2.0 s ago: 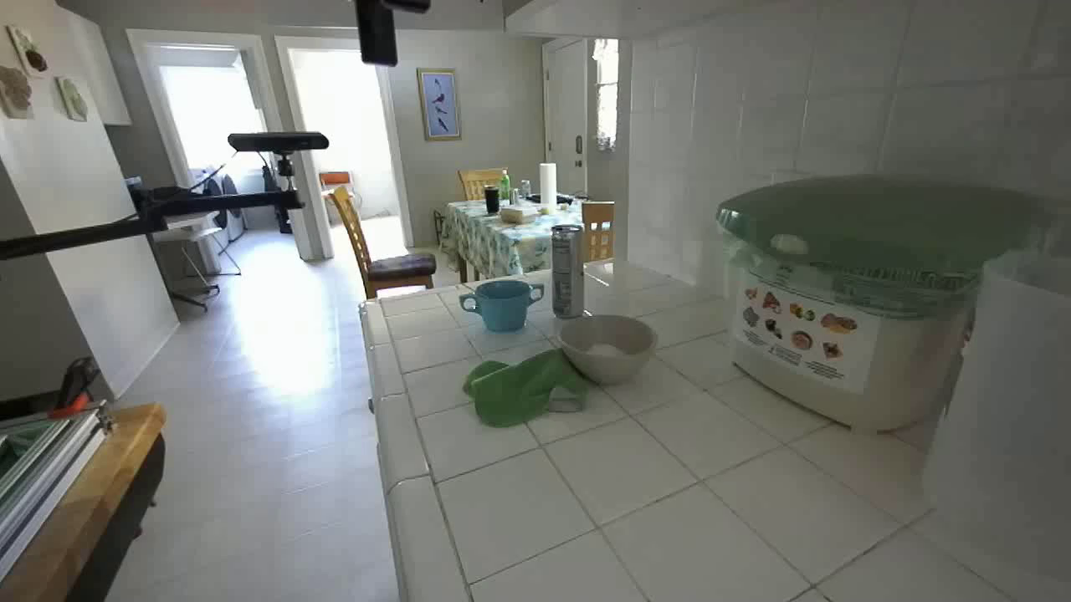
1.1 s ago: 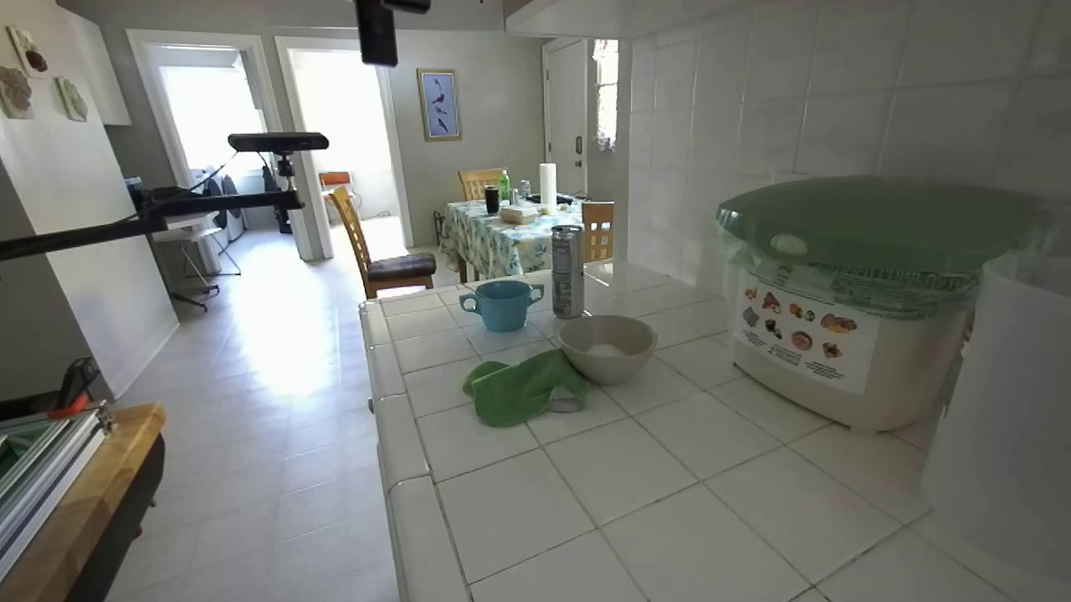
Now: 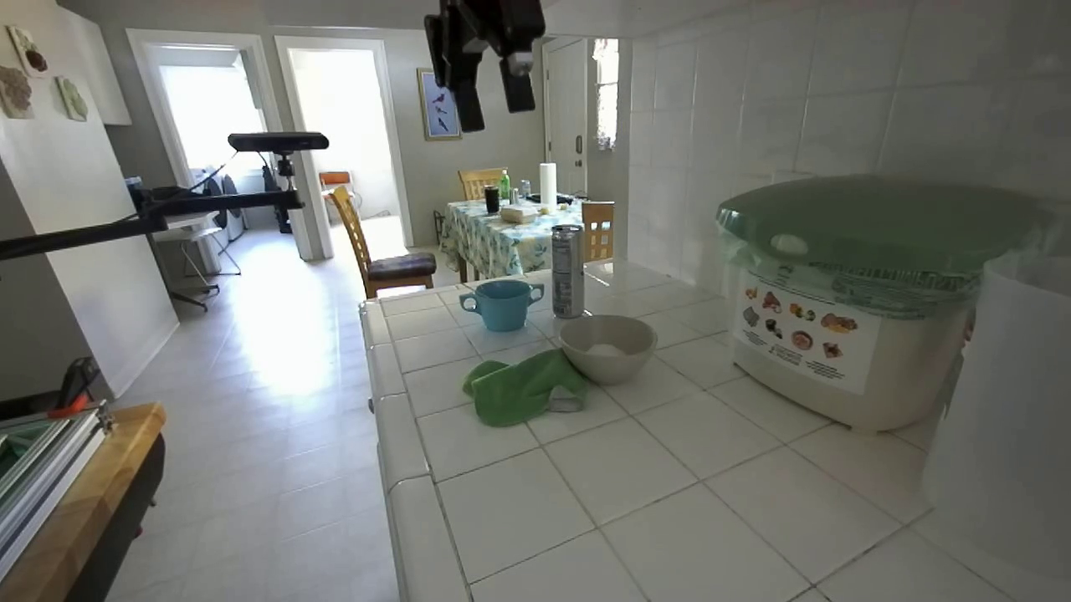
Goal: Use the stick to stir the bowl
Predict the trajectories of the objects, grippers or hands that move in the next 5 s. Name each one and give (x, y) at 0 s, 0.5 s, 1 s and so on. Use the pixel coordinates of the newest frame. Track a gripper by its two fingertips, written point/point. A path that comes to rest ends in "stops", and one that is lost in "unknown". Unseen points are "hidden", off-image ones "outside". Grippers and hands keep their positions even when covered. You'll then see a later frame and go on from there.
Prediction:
gripper: (525, 110)/(477, 131) (541, 141)/(501, 158) (541, 138)/(508, 155) (540, 139)/(512, 153) (483, 181)/(481, 170) (447, 235)/(466, 209) (454, 271)/(480, 236) (465, 266)/(488, 231) (456, 280)/(481, 244) (448, 292)/(475, 256) (455, 307)/(483, 271)

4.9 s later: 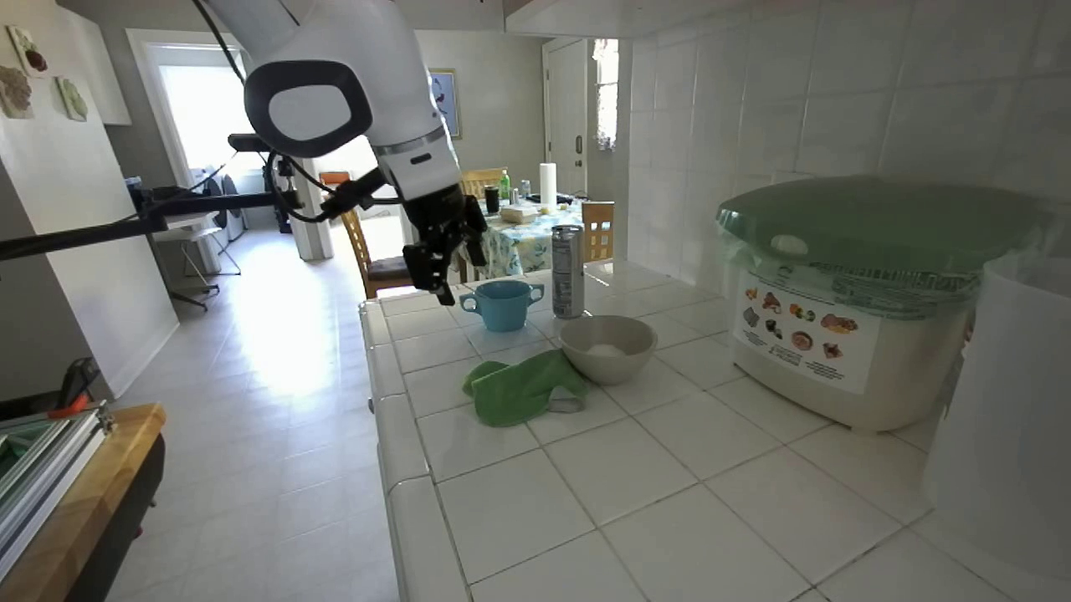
gripper: (450, 304)/(479, 268) (473, 304)/(499, 268) (483, 297)/(506, 261) (467, 293)/(488, 259) (464, 299)/(487, 265) (450, 303)/(477, 269) (452, 307)/(484, 272) (453, 293)/(486, 258) (441, 285)/(475, 251) stops

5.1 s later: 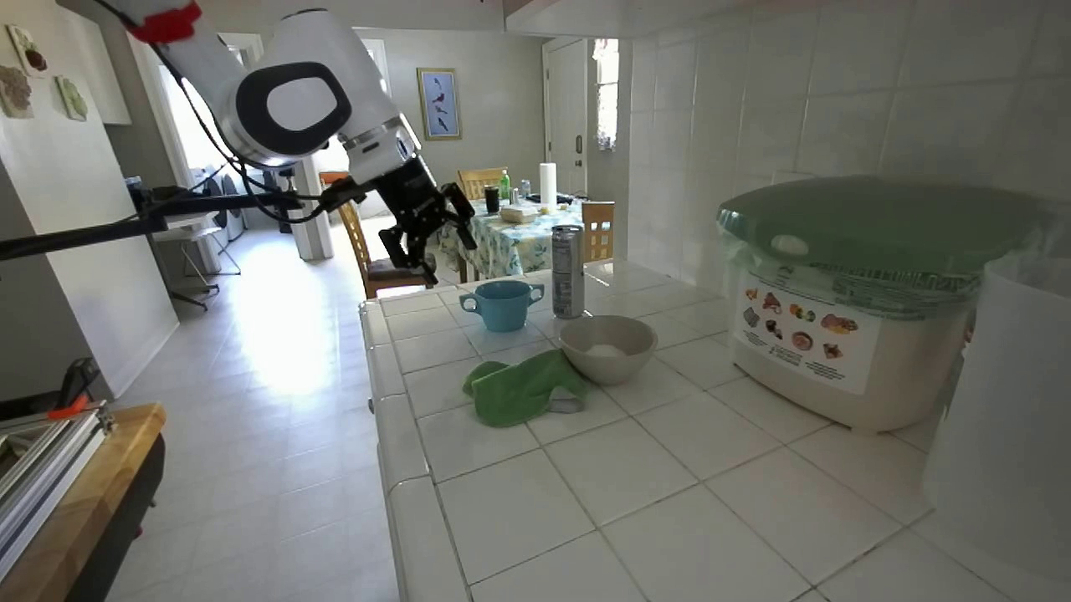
thin wooden stick: (479, 296) (479, 296) (479, 296) (479, 296) (479, 296) (479, 297) (481, 296) (496, 283) (500, 239) (468, 198) (449, 198)
gripper: (436, 281)/(471, 248) (435, 287)/(471, 254) (439, 289)/(474, 256) (437, 291)/(471, 258) (437, 294)/(468, 265) (450, 290)/(461, 280) (460, 279)/(461, 279) (480, 261)/(481, 260) (487, 205)/(488, 204) (453, 153)/(454, 153) (437, 160)/(438, 160)

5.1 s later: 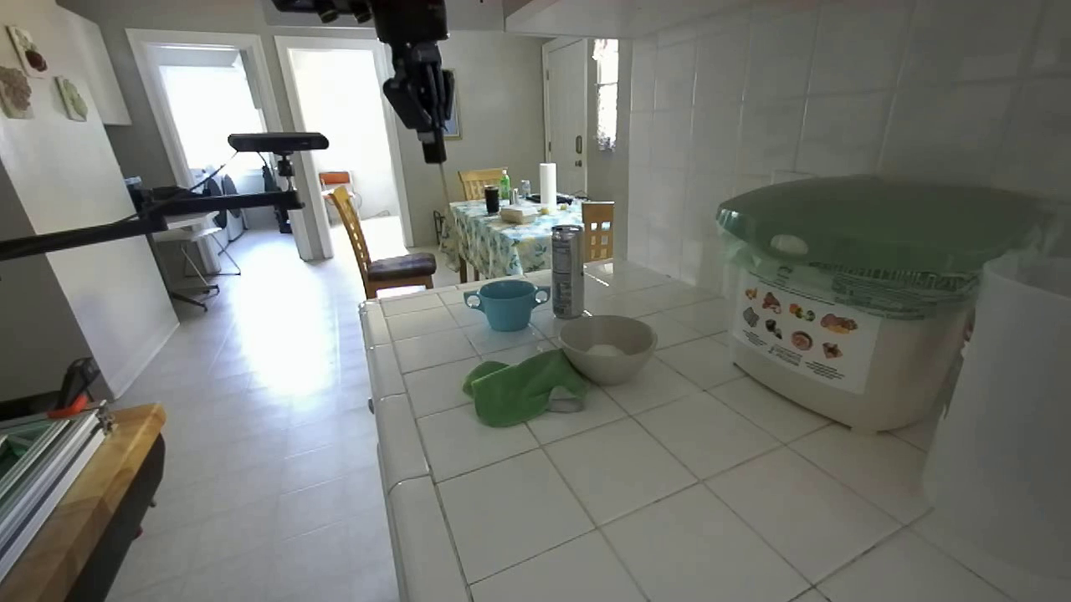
thin wooden stick: (449, 201) (467, 201) (528, 207) (592, 220) (602, 236) (588, 274) (590, 297) (587, 304) (582, 313) (593, 313) (609, 293)
gripper: (438, 163)/(438, 162) (455, 157)/(455, 157) (512, 153)/(513, 153) (581, 167)/(581, 166) (585, 184)/(585, 183) (568, 228)/(568, 228) (572, 252)/(573, 251) (569, 262)/(569, 261) (568, 278)/(568, 277) (581, 278)/(581, 278) (597, 257)/(597, 256)

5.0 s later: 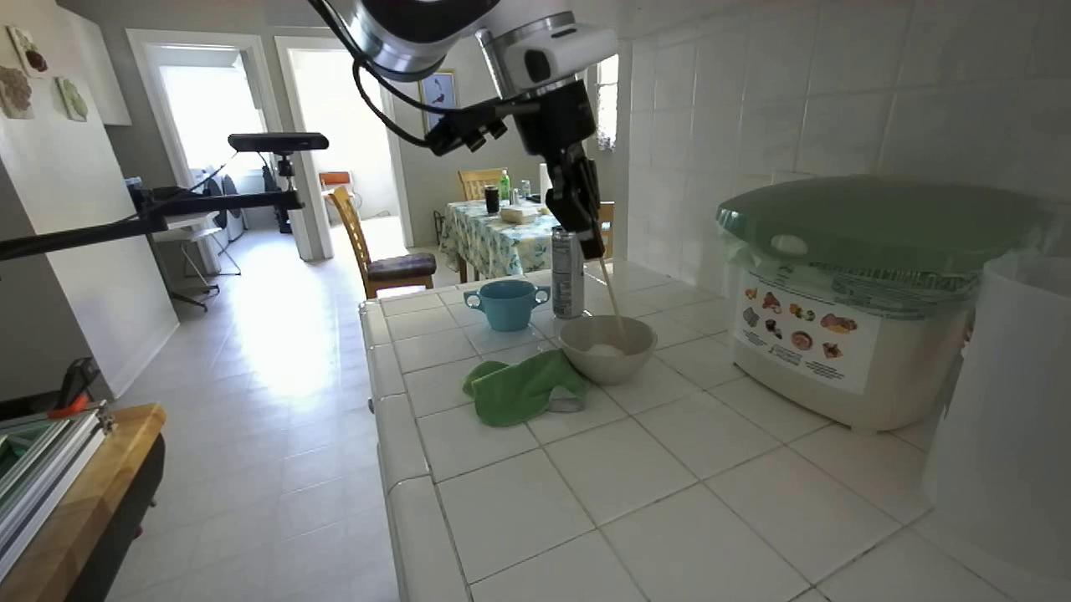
thin wooden stick: (609, 293) (586, 300) (563, 308) (557, 311) (562, 310) (567, 309) (560, 314) (553, 318) (559, 326) (578, 307) (584, 296)
gripper: (597, 257)/(597, 256) (577, 259)/(577, 259) (552, 262)/(553, 262) (531, 287)/(532, 286) (540, 295)/(541, 294) (555, 274)/(555, 273) (548, 274)/(548, 274) (538, 286)/(538, 285) (546, 296)/(547, 295) (568, 272)/(569, 271) (575, 253)/(575, 252)

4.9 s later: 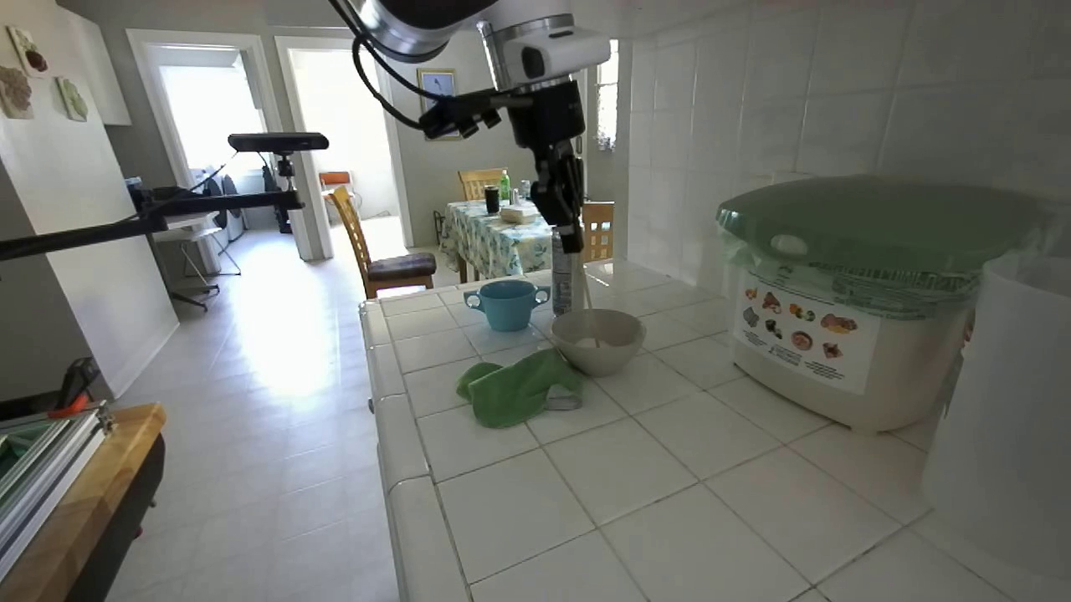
thin wooden stick: (586, 296) (574, 296) (567, 297) (567, 298) (567, 300) (565, 299) (558, 302) (561, 312) (583, 305) (590, 299) (573, 297)
gripper: (576, 252)/(576, 251) (565, 255)/(566, 255) (552, 264)/(552, 263) (547, 274)/(547, 274) (556, 274)/(557, 273) (555, 262)/(556, 262) (549, 265)/(549, 264) (552, 284)/(552, 283) (576, 267)/(576, 266) (590, 262)/(590, 261) (572, 251)/(572, 250)

